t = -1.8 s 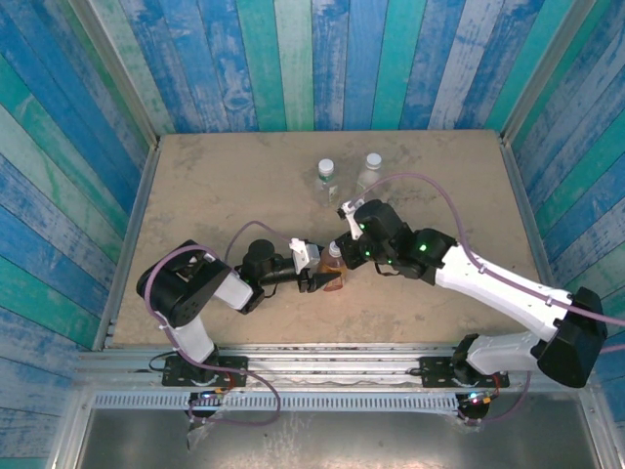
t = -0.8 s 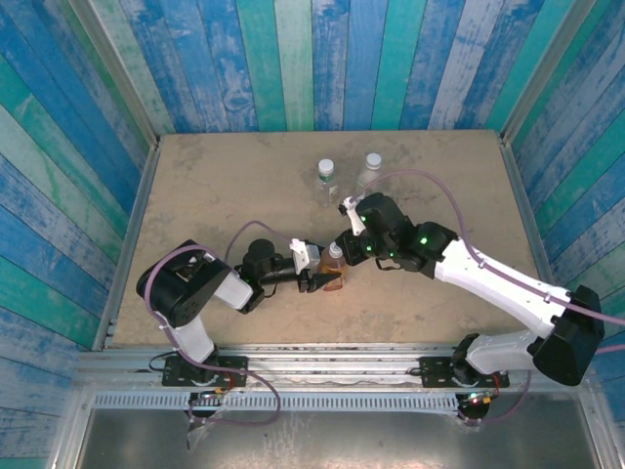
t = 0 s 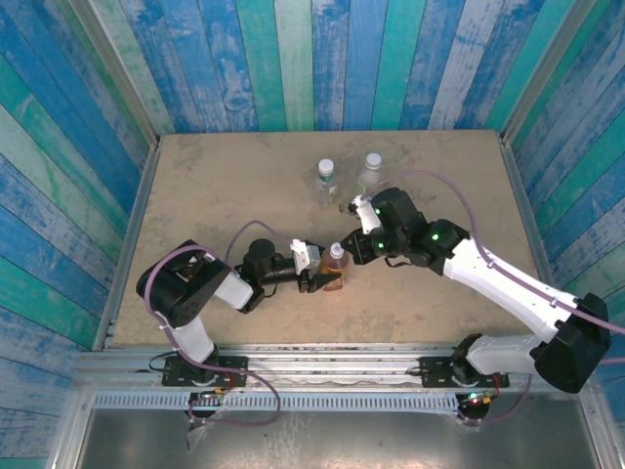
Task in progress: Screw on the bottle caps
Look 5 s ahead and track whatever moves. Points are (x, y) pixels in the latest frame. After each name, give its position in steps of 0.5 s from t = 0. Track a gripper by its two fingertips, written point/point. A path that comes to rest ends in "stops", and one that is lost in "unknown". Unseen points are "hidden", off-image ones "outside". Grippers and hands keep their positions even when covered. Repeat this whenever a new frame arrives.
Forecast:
robot's right gripper: (341, 245)/(342, 245) (347, 245)/(352, 242) (336, 239)/(338, 239) (345, 256)/(346, 255) (337, 241)/(341, 238) (341, 250)/(343, 249) (344, 249)/(348, 247) (342, 248)/(344, 247) (341, 247)/(345, 245) (344, 255)/(346, 254) (343, 260)/(351, 242)

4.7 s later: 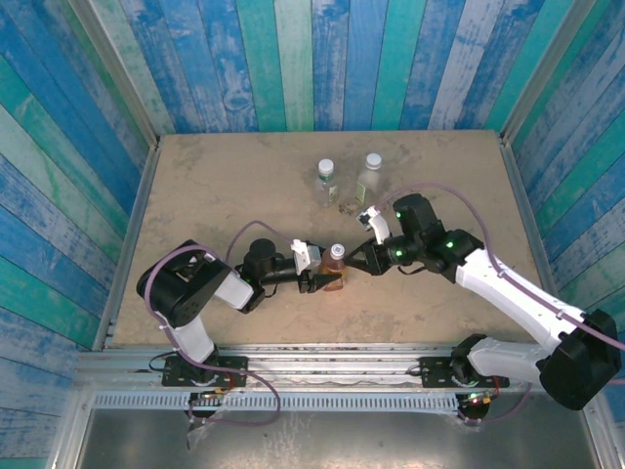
amber tea bottle: (334, 270) (334, 276) (333, 279) (333, 280) (331, 258) (327, 243) (321, 248) (317, 253) stops
robot's left gripper: (335, 255)/(340, 276) (337, 261)/(340, 283) (337, 266)/(339, 288) (337, 266)/(338, 288) (332, 249)/(339, 269) (325, 229)/(336, 248) (314, 237)/(323, 258) (314, 244)/(321, 264) (312, 241)/(320, 261) (311, 238)/(319, 257) (315, 243)/(321, 263)
robot's right gripper: (345, 261)/(347, 259) (347, 268)/(350, 243) (342, 272)/(338, 254) (337, 270)/(334, 258) (335, 253)/(337, 243) (334, 234)/(348, 224) (344, 264)/(342, 238) (334, 260)/(330, 247) (331, 256)/(330, 245) (324, 250)/(332, 246) (334, 267)/(341, 244)

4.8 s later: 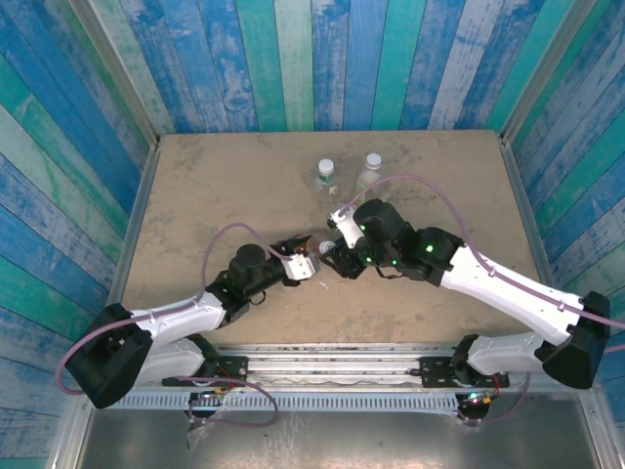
robot's left gripper: (312, 239)/(320, 258) (317, 246)/(323, 266) (316, 250)/(321, 270) (316, 251)/(321, 271) (317, 252)/(322, 272) (317, 253)/(322, 273) (315, 248)/(321, 267) stops
robot's right gripper: (322, 258)/(336, 245) (338, 271)/(334, 250) (334, 262)/(332, 253) (333, 264)/(329, 249) (336, 271)/(331, 257) (334, 268)/(331, 257) (325, 260)/(334, 255) (339, 275)/(343, 252) (336, 272)/(332, 254) (332, 265)/(330, 253) (326, 259)/(331, 250)

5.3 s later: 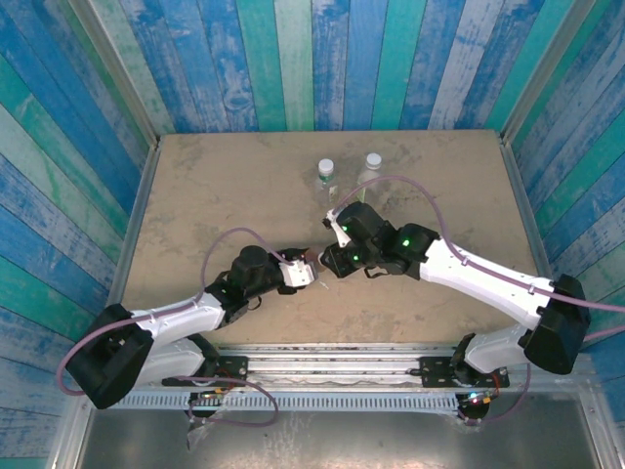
amber tea bottle: (312, 262) (320, 261) (325, 276) (325, 277) (325, 235) (325, 232) (325, 255) (325, 261) (323, 234) (315, 229) (319, 251)
robot's left gripper: (311, 251)/(317, 270) (321, 254)/(325, 275) (333, 268)/(330, 291) (332, 269)/(330, 291) (322, 219)/(332, 237) (307, 209)/(319, 224) (329, 246)/(330, 268) (330, 254)/(329, 276) (319, 221)/(329, 239) (307, 211)/(318, 228) (323, 244)/(325, 265)
robot's right gripper: (322, 260)/(331, 256) (343, 278)/(346, 249) (333, 284)/(327, 264) (328, 280)/(324, 268) (322, 224)/(328, 215) (329, 223)/(346, 203) (327, 259)/(329, 234) (323, 262)/(322, 251) (319, 223)/(326, 215) (318, 231)/(333, 211) (322, 256)/(325, 233)

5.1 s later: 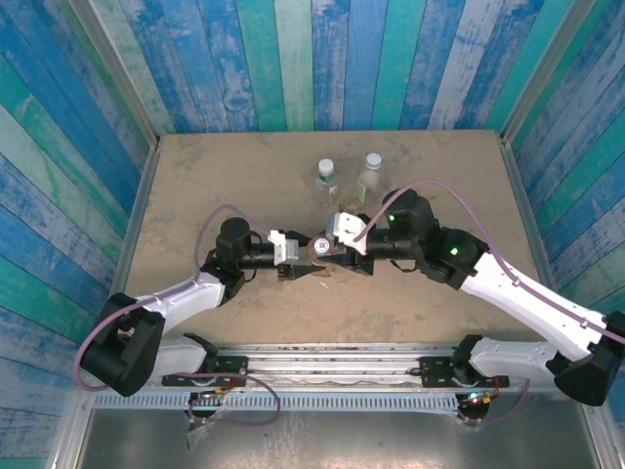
amber tea bottle: (320, 256) (321, 250) (324, 235) (325, 229) (327, 236) (331, 235) (335, 229) stops
robot's left gripper: (324, 246)/(325, 267) (323, 246)/(324, 268) (322, 218)/(332, 236) (316, 212)/(327, 230) (327, 223)/(334, 243) (322, 215)/(336, 250) (291, 228)/(314, 253) (287, 237)/(310, 261) (257, 216)/(287, 232) (201, 224)/(235, 225) (196, 211)/(228, 209)
robot's right gripper: (319, 258)/(322, 236) (316, 252)/(317, 241) (318, 216)/(326, 208) (321, 233)/(337, 208) (319, 230)/(329, 215) (326, 222)/(334, 213) (331, 207)/(340, 201) (326, 206)/(338, 199) (361, 185)/(397, 169) (419, 215)/(455, 209) (422, 215)/(456, 212)

